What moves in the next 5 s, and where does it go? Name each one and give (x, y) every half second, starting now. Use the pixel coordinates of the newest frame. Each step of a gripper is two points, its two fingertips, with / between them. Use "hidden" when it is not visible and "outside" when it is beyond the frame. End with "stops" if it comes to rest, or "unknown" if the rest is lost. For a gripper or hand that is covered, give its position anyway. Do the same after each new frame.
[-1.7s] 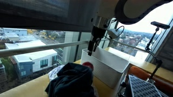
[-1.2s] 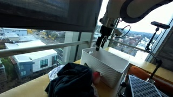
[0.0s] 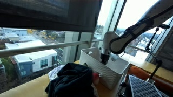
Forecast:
peach printed shirt: hidden hidden (102, 64) (99, 55) (96, 41) (80, 46) (67, 65) (66, 76) (67, 83) (68, 85) (69, 88)
dark teal garment: (72, 81) (72, 81) (72, 81) (72, 81) (72, 81) (72, 81) (72, 81) (72, 82) (73, 83) (74, 83) (75, 84)
gripper: (104, 68)/(100, 72) (101, 66)/(98, 68) (100, 61)/(100, 61) (100, 48)/(99, 48) (96, 31)/(95, 31) (79, 32)/(78, 32) (68, 52)/(66, 54) (80, 60)/(76, 67) (85, 50)/(80, 60) (86, 60)/(81, 70) (89, 76)/(84, 87)

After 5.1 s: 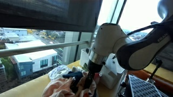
peach printed shirt: (69, 88) (71, 85) (76, 75) (82, 50) (93, 19) (103, 9) (102, 20) (106, 35) (104, 52) (102, 64) (102, 64)
dark teal garment: (76, 85) (78, 81) (82, 72) (90, 51) (99, 34) (113, 20) (109, 27) (109, 41) (110, 57) (111, 68) (111, 68)
cream knit cloth: hidden hidden hidden (86, 81) (85, 75) stops
gripper: (89, 79)/(86, 88) (89, 78)/(87, 81) (93, 56)/(92, 57) (99, 25)/(98, 25) outside outside outside (113, 18)/(113, 18) (113, 34)/(112, 34) (114, 32)/(112, 33) (102, 34)/(100, 36)

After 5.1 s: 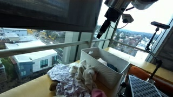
lavender patterned garment: (68, 81) (68, 81) (68, 81) (67, 80) (67, 77) (70, 70) (74, 63) (86, 44) (98, 24) (102, 24) (107, 23)
cream knit cloth: (84, 74) (84, 74) (83, 75) (83, 76) (83, 73) (85, 63) (87, 54) (99, 34) (110, 15) (115, 13) (120, 12)
gripper: (100, 36)/(98, 38) (90, 60)/(87, 68) (83, 80)/(80, 92) (77, 81)/(73, 91) (78, 80)/(75, 86) (79, 76)/(78, 77) (82, 50)/(82, 50) (93, 16)/(93, 16) outside outside outside

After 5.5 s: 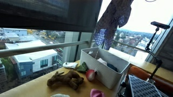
lavender patterned garment: (111, 23) (111, 34) (110, 45) (110, 52) (105, 60) (103, 62) (103, 62) (103, 62) hidden hidden hidden
cream knit cloth: (124, 11) (123, 24) (121, 38) (120, 45) (112, 56) (110, 59) (110, 59) hidden hidden hidden hidden
gripper: outside (117, 18)/(117, 18) (117, 34)/(117, 34) (116, 40)/(116, 40) (116, 33)/(115, 33) (113, 20)/(111, 19) (103, 48)/(102, 54) (93, 92)/outside outside outside outside

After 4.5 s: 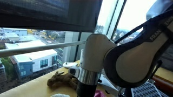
pink cloth: (97, 95) hidden (98, 96) (96, 85) (96, 72) (105, 49) (114, 26) (118, 22) (118, 27) (108, 43) (102, 52)
white towel: (60, 96) hidden (63, 96) (66, 93) (71, 86) (84, 62) (97, 39) (106, 35) (103, 41) (101, 50) (101, 55)
brown plush animal: (66, 79) (66, 79) (65, 79) (65, 77) stops
gripper: outside outside outside outside (86, 76)/(86, 76) (95, 45)/(95, 45) (108, 26)/(108, 26) (114, 20)/(114, 20) (112, 25)/(112, 25) (110, 30)/(108, 30) (108, 29)/(107, 28)

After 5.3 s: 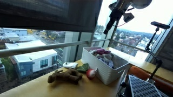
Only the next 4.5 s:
plush radish with green leaves: (87, 71) (87, 71) (87, 71) (87, 71) (87, 71) (87, 72) (87, 72) (86, 64) (84, 50) (102, 37)
gripper: (105, 34)/(105, 34) (106, 43)/(112, 47) (103, 52)/(111, 62) (92, 52)/(99, 61) (90, 61)/(96, 69) (90, 69)/(96, 78) (90, 72)/(94, 79) (89, 72)/(90, 74) (88, 46)/(88, 47) (105, 33)/(105, 34)

